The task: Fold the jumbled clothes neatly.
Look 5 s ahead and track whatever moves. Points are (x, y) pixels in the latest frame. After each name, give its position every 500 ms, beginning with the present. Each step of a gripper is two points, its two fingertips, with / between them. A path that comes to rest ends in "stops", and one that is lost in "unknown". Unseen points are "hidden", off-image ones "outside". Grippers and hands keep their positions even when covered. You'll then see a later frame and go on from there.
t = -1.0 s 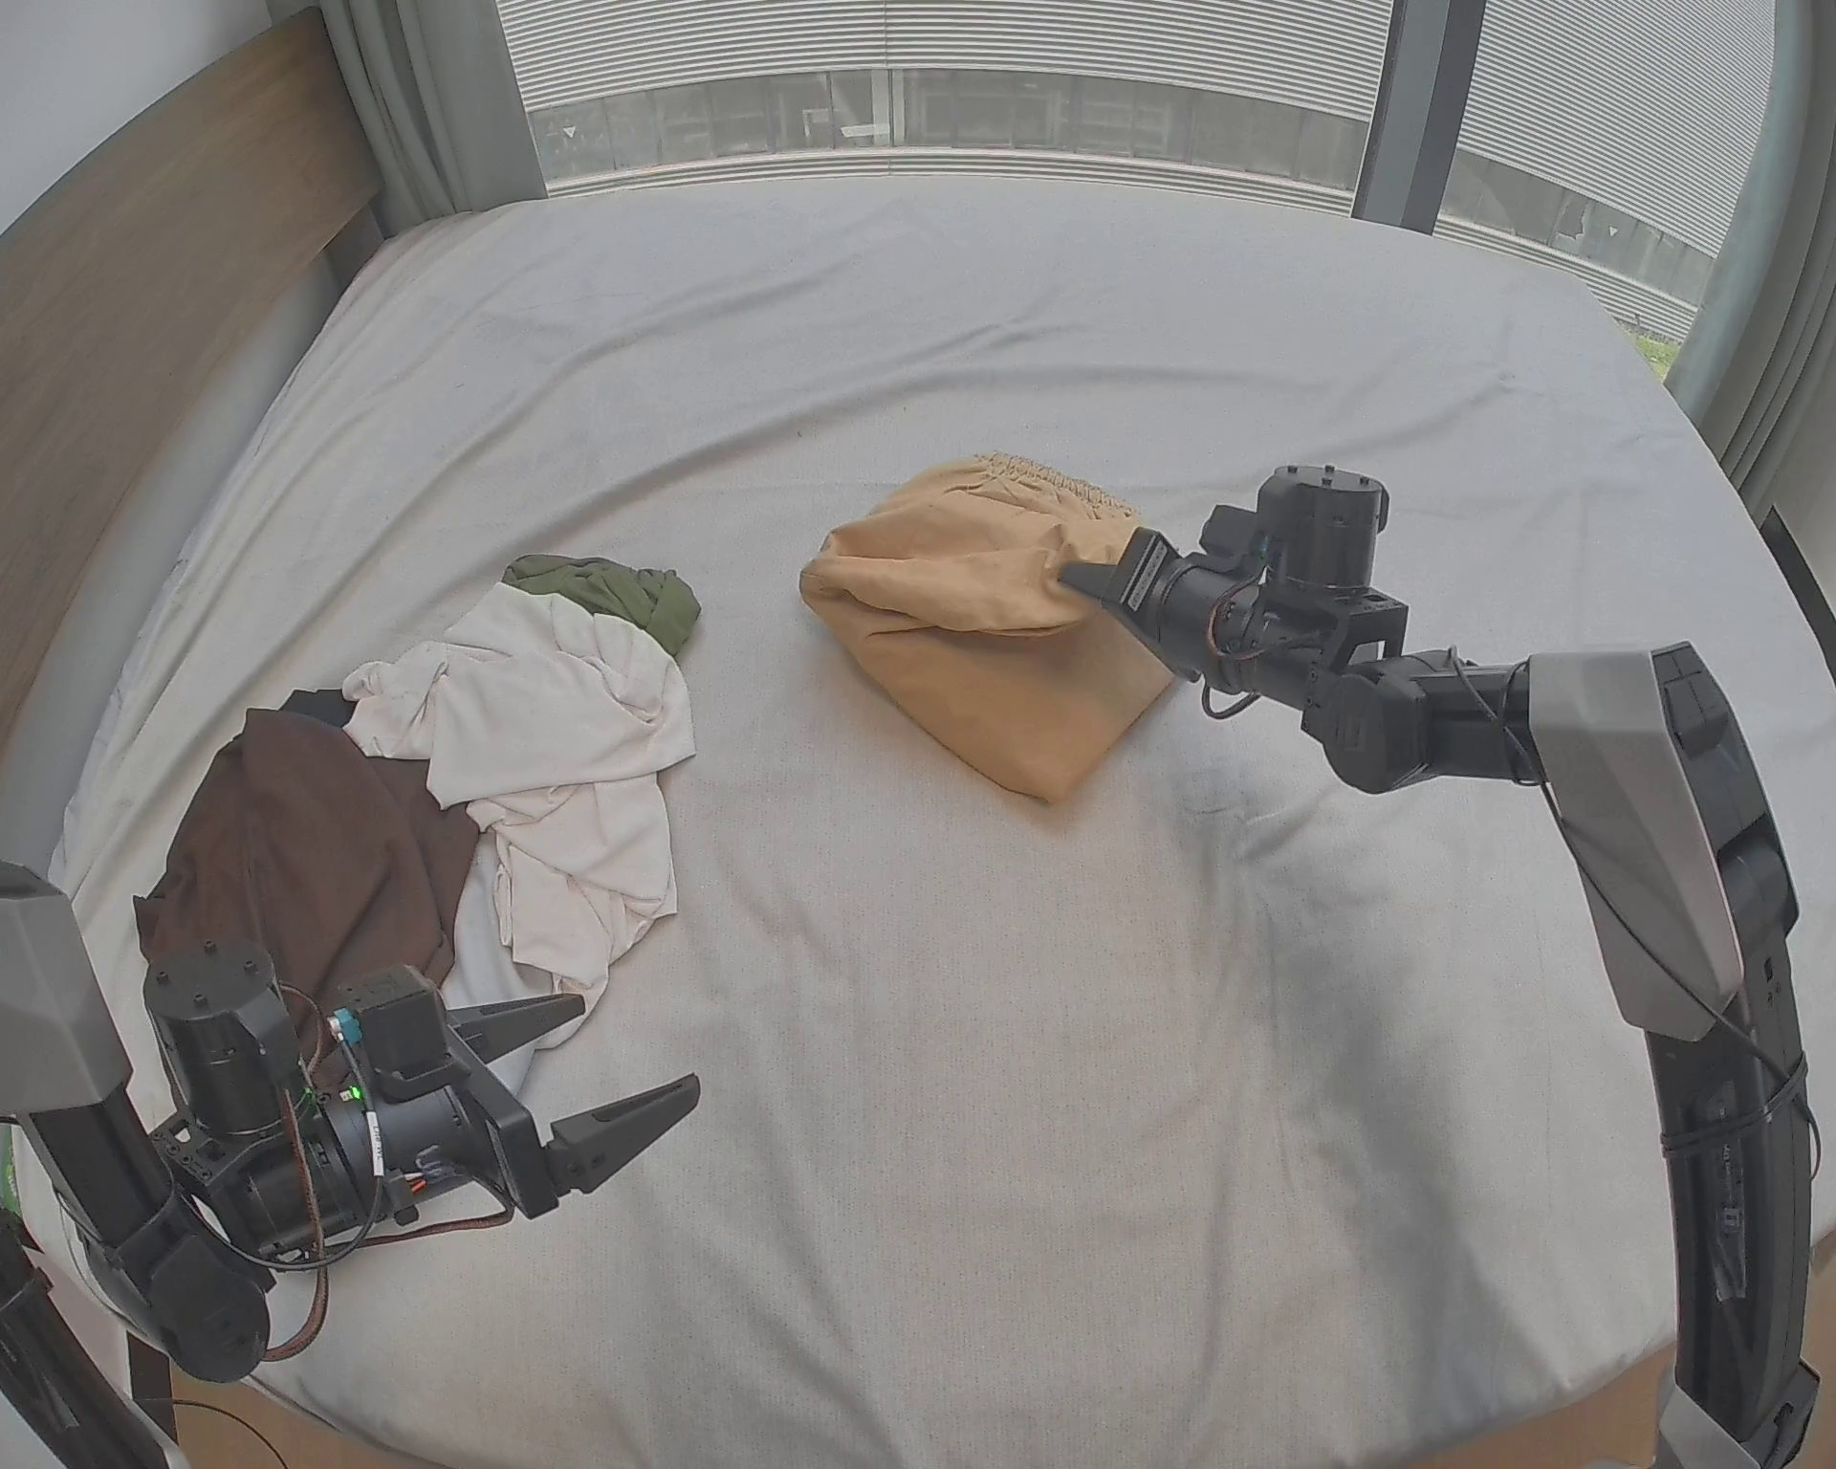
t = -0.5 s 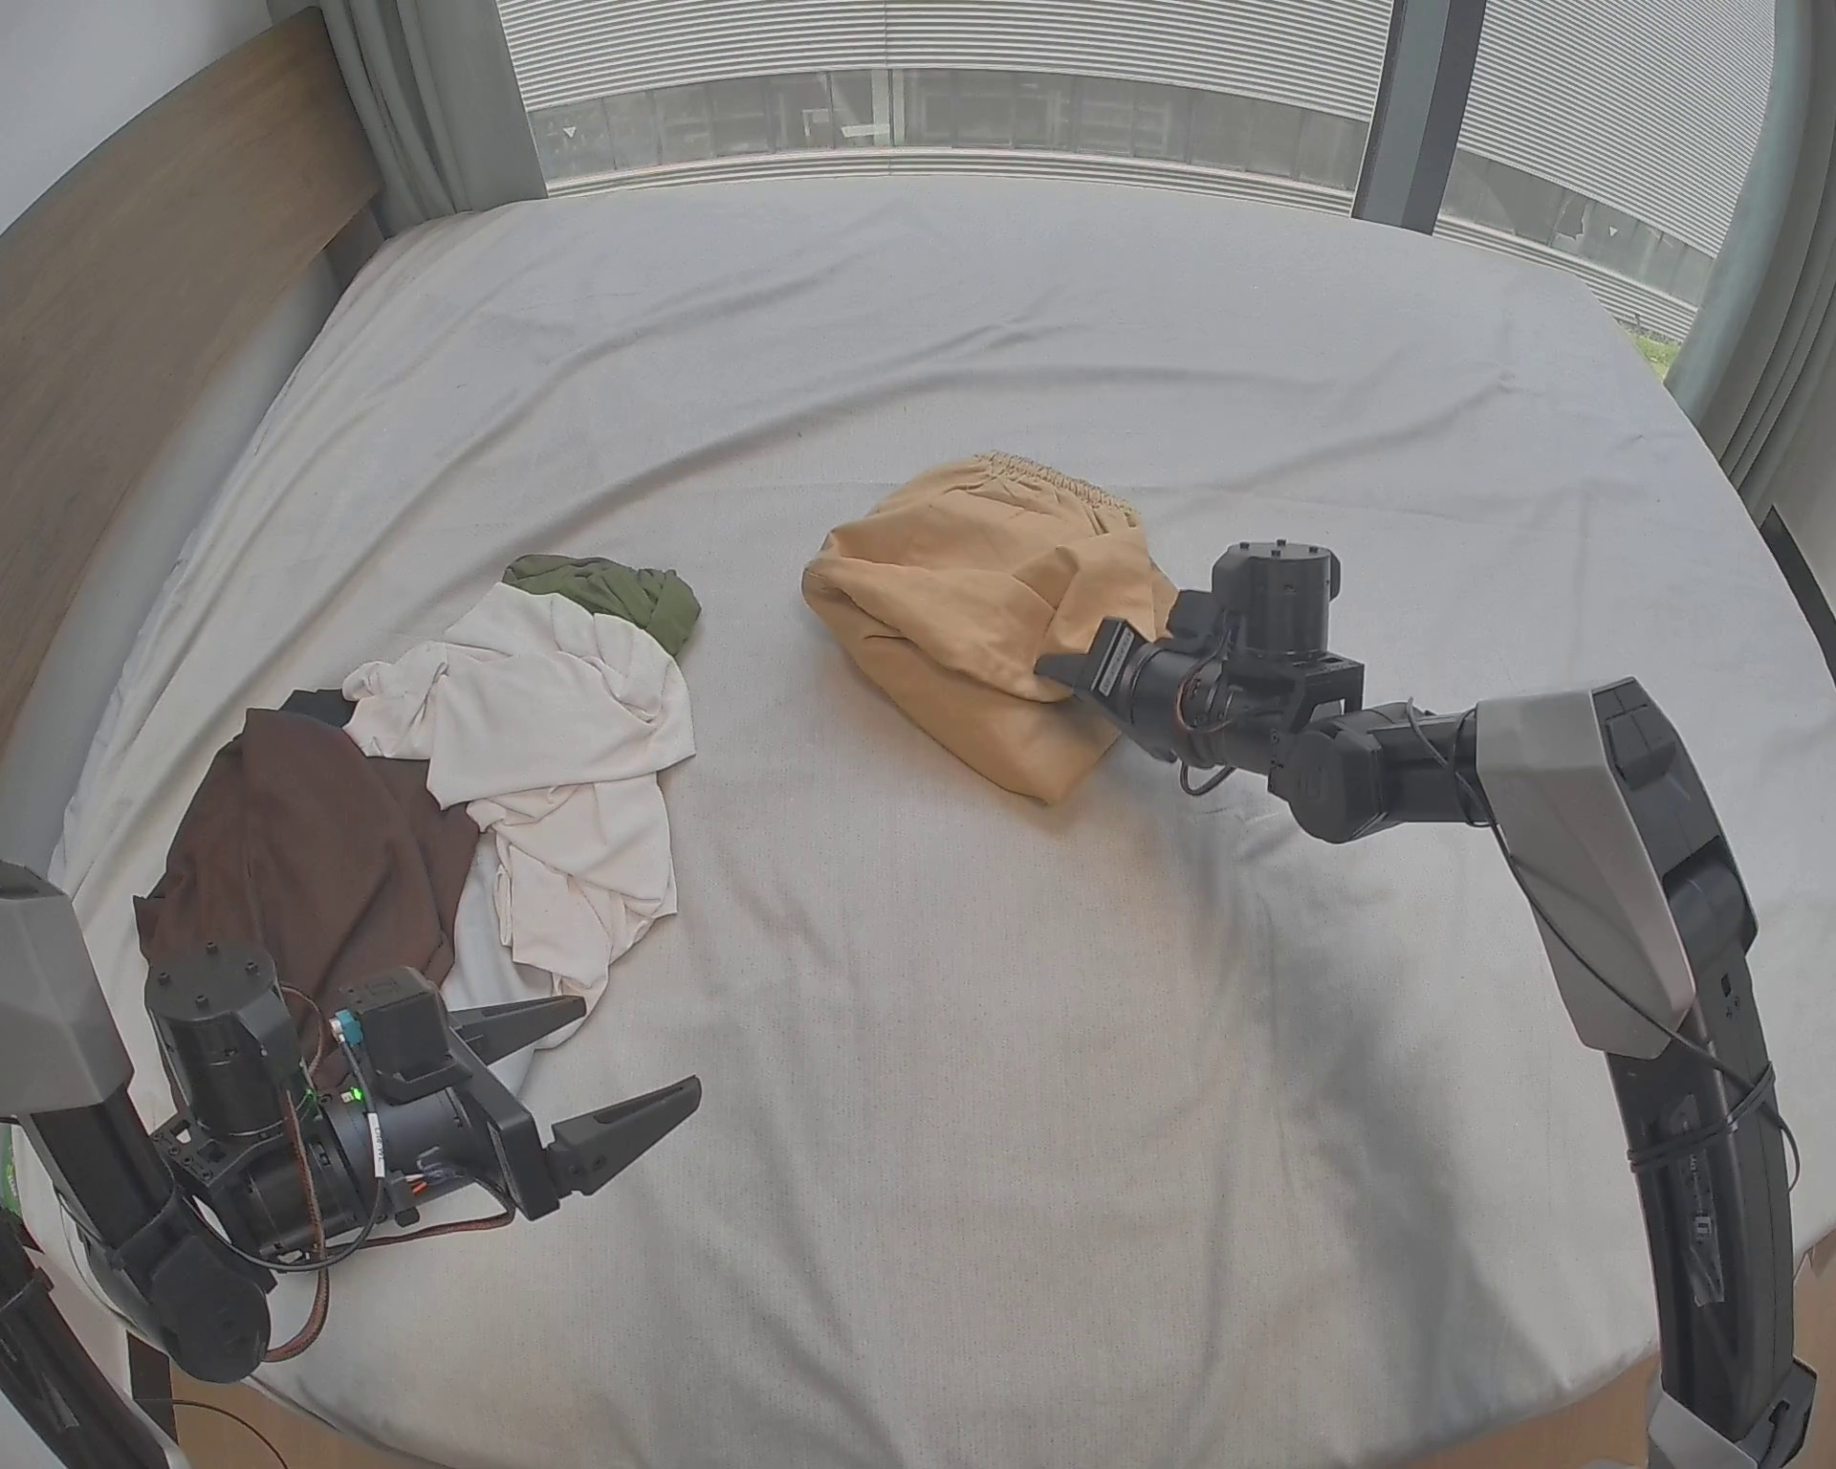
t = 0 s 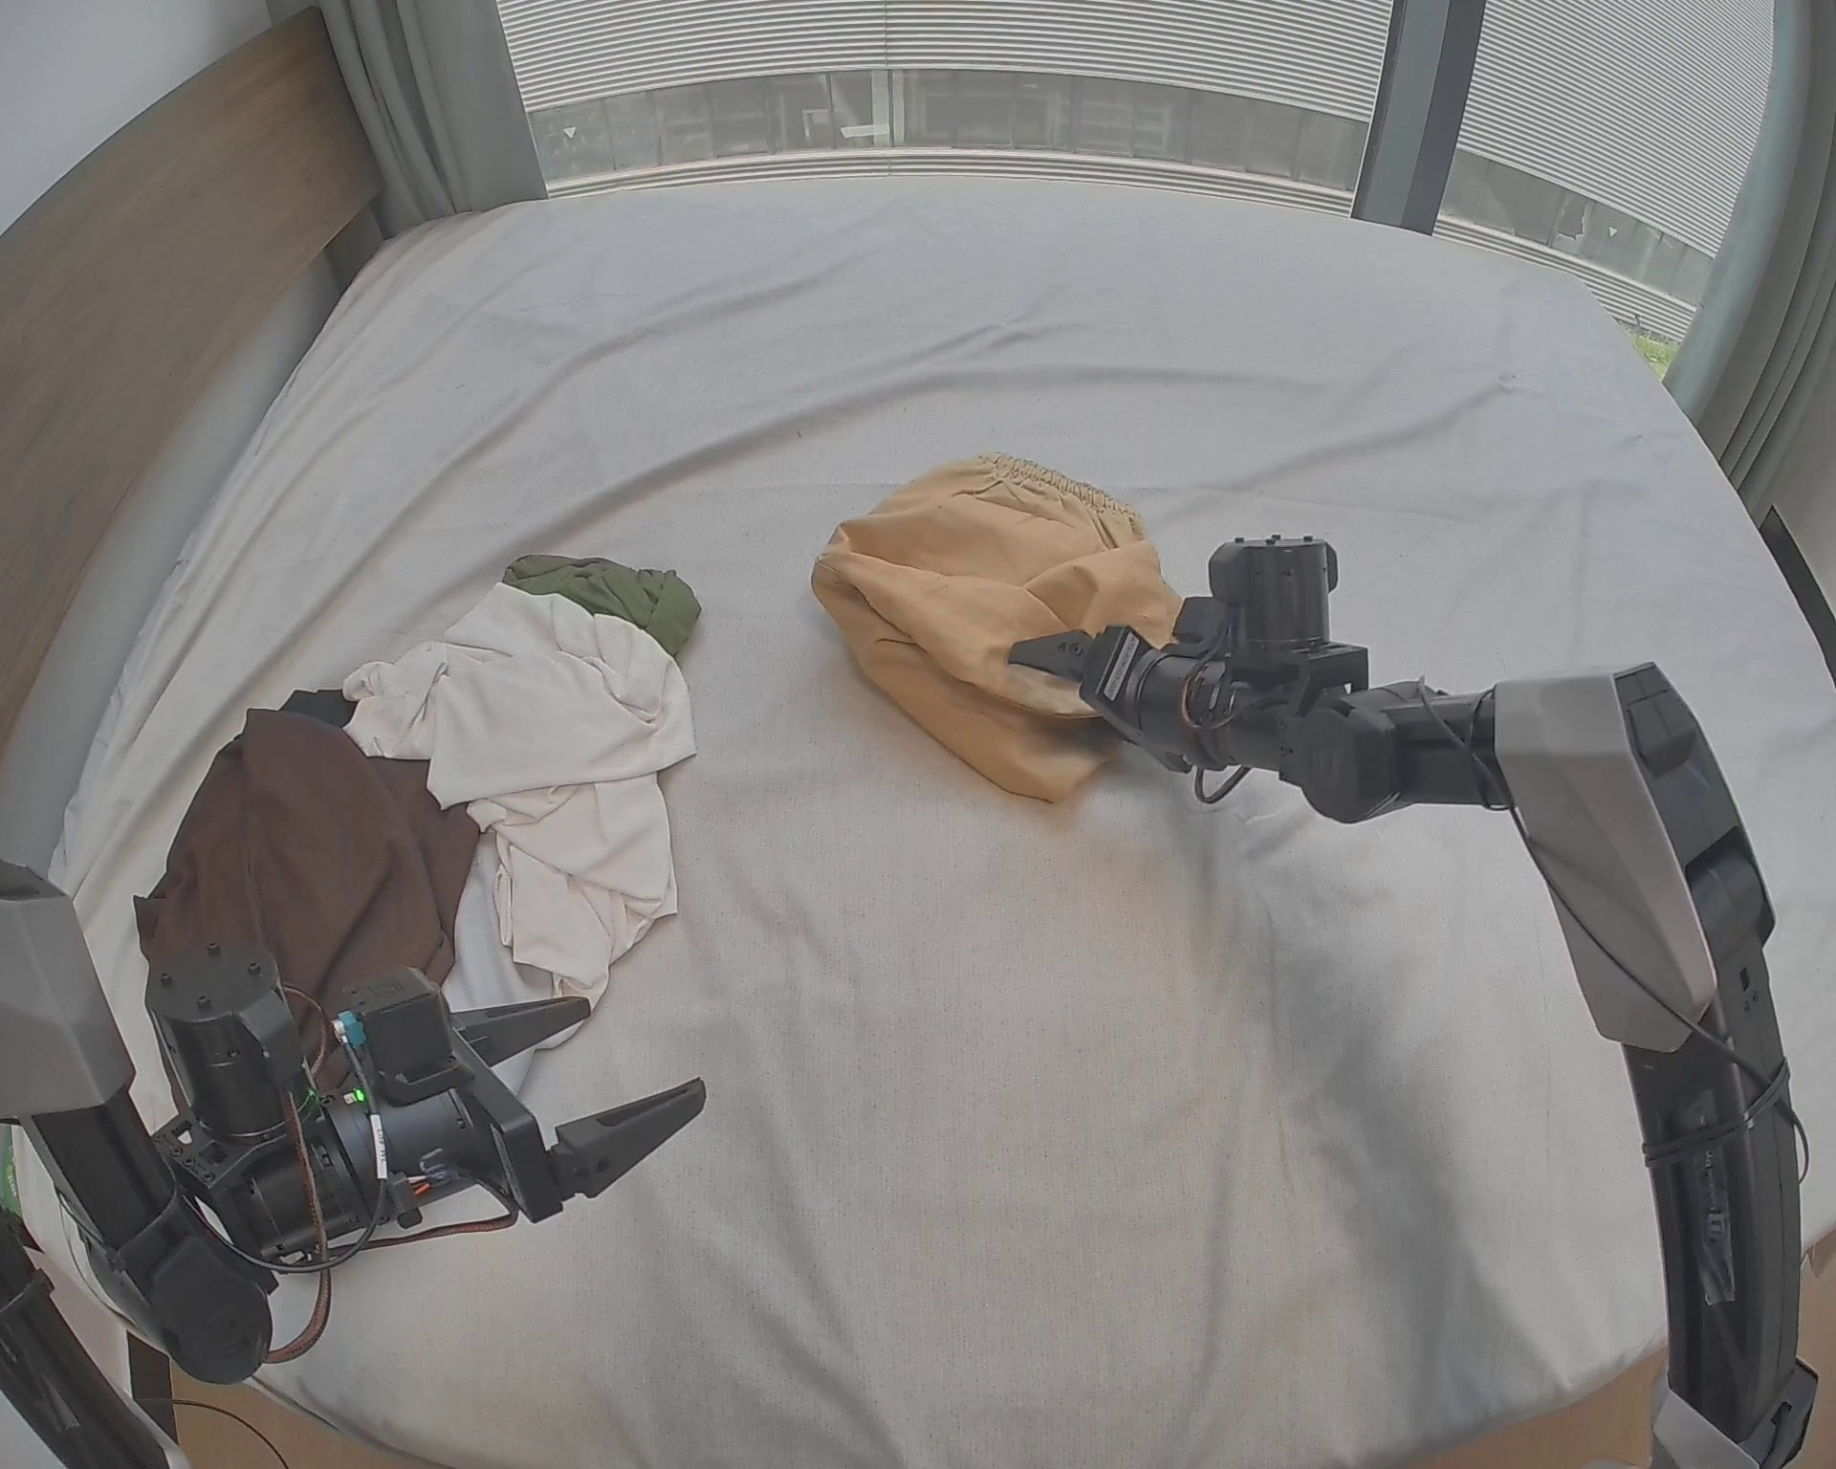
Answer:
robot's left gripper: (587, 1005)/(696, 1090) (600, 1011)/(709, 1097) (600, 1011)/(709, 1098) (605, 1014)/(714, 1102) (612, 1022)/(721, 1111) (624, 1038)/(733, 1129) (627, 1040)/(736, 1133) (628, 1043)/(737, 1135) (634, 1048)/(742, 1140) (640, 1054)/(749, 1149) (593, 1030)/(722, 1128)
robot's right gripper: (1026, 632)/(1108, 696) (1051, 437)/(1131, 522) (1019, 576)/(1103, 650) (1040, 724)/(1139, 794) (1141, 789)/(1287, 830) (1408, 1031)/(1582, 996) (1695, 812)/(1770, 829) (1443, 704)/(1553, 753) (1342, 920)/(1452, 928) (1489, 1031)/(1581, 1038) (1664, 1111)/(1728, 1107)

